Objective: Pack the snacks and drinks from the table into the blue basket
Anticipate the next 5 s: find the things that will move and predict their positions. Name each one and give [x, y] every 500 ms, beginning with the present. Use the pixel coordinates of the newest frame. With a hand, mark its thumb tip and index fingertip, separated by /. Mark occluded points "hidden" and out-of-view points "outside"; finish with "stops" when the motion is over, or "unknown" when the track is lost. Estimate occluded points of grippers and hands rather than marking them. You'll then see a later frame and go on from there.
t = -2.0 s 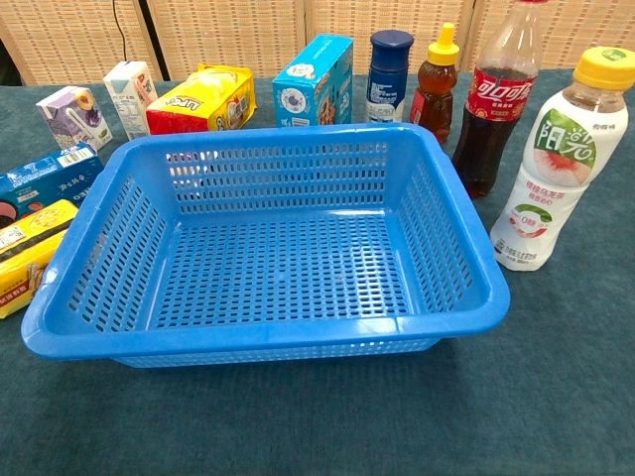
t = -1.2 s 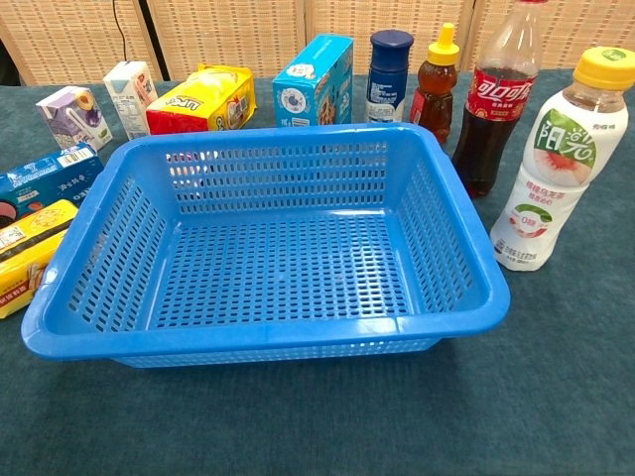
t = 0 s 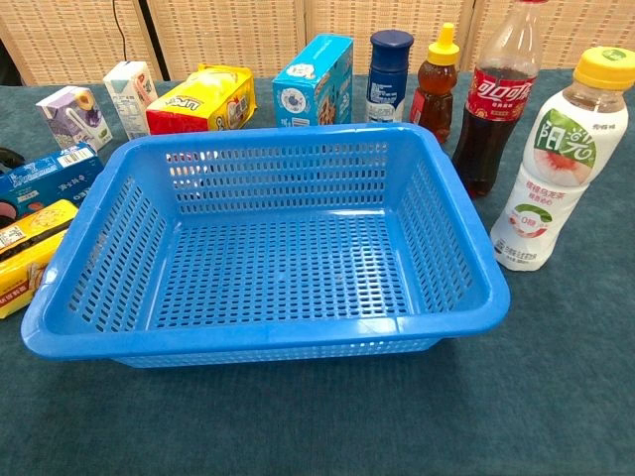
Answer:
blue Oreo box: [36, 191] [10, 134] [74, 54] [243, 77] [283, 156] [293, 215] stops
left robot hand: [0, 213]/[25, 161] outside [67, 52]/[69, 0] [230, 129]/[270, 35] [278, 176]/[311, 97] [290, 163]/[339, 63] [250, 107]/[264, 0] outside outside outside outside

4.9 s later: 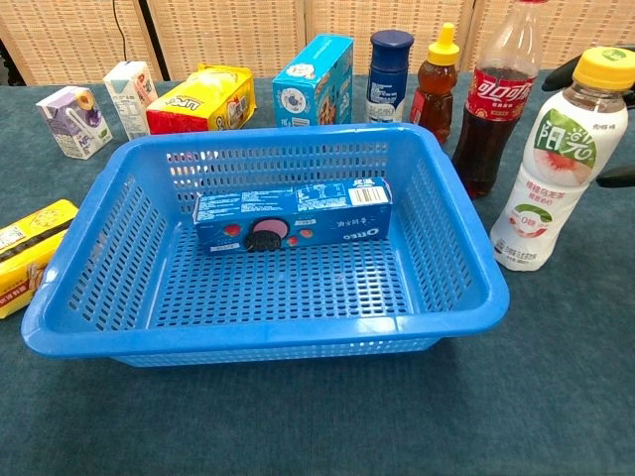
blue Oreo box: [293, 215] [293, 215] [293, 215] [293, 215] [293, 215] [293, 215] [291, 218] [287, 229] stops
white peach tea bottle: [560, 167] [570, 155] [579, 39] [454, 58] [437, 121] [412, 163] [394, 192] [402, 226] stops
Coca-Cola bottle: [497, 101] [497, 101] [497, 101] [497, 101] [497, 101] [497, 101] [497, 101] [497, 101] [497, 101] [491, 98] [512, 34]
right robot hand: [597, 179]/[543, 87] [577, 144]/[562, 89] outside [476, 0]/[446, 0] [443, 101]/[411, 58] [463, 135]/[456, 55] [522, 94]/[556, 0] outside [546, 82]/[536, 8] [498, 76]/[492, 31] outside

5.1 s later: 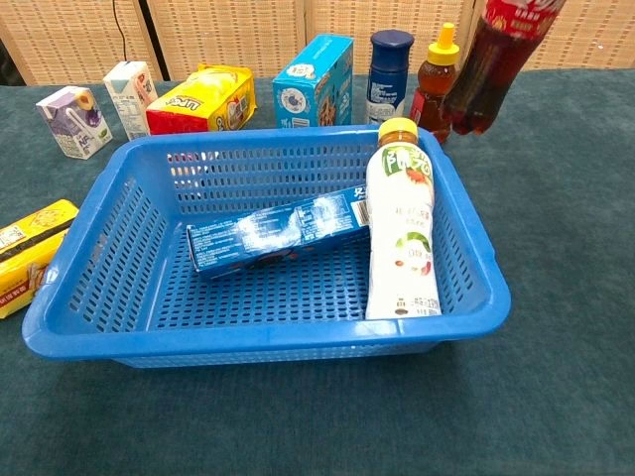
Coca-Cola bottle: [518, 18] [419, 5] [361, 94] [341, 187] [327, 212] [328, 220] stops
yellow cracker pack with black stripe: [26, 258] [26, 258] [26, 258] [26, 258] [26, 258] [26, 258] [26, 258] [26, 255] [25, 220] [8, 110] [77, 61]
left robot hand: outside outside outside outside outside outside outside [24, 289]/[67, 184] [36, 259]/[66, 165] [10, 153]/[36, 47] [87, 117]/[124, 0]
right robot hand: outside outside outside [381, 133]/[371, 57] [422, 96]/[422, 1] outside outside outside outside outside outside

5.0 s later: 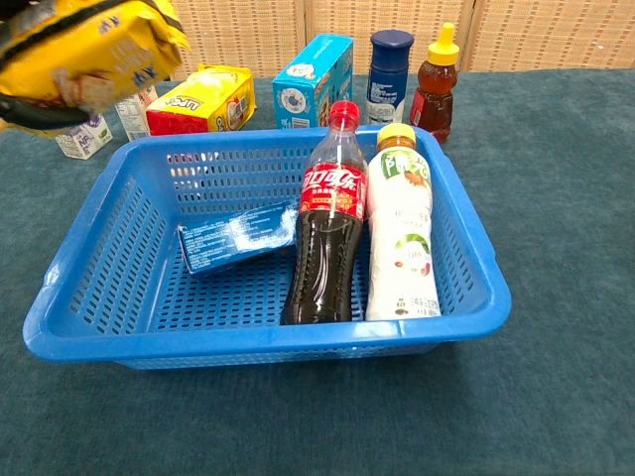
yellow cracker pack with black stripe: [77, 61] [213, 149] [218, 194] stops
purple plum juice carton: [75, 122] [75, 122] [75, 122] [75, 122] [75, 122] [75, 122] [75, 122] [66, 119] [54, 63] [91, 65] [156, 213]
left robot hand: [87, 117]/[124, 0] [207, 201]/[255, 89] [155, 193]/[200, 74] [49, 103]/[33, 7] [23, 105]/[31, 26] [61, 122]/[74, 55] [75, 131]/[89, 77] [65, 124]/[76, 85] [45, 73]/[66, 28] [57, 79]/[123, 17] [122, 230]/[192, 181]

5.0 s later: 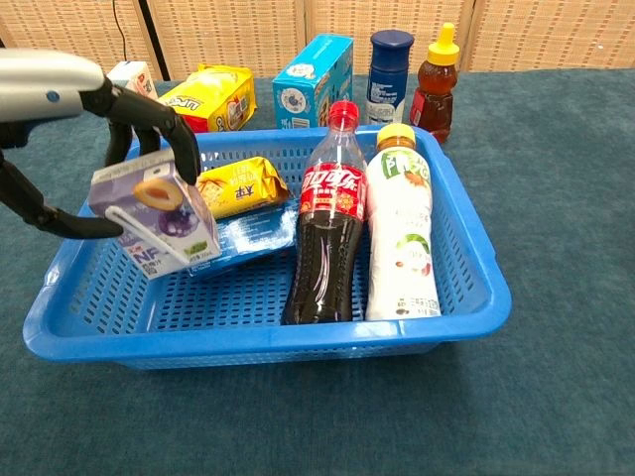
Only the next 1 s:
purple plum juice carton: [156, 213] [181, 295] [184, 293]
left robot hand: [122, 230]/[192, 181] [100, 212]/[206, 69] outside

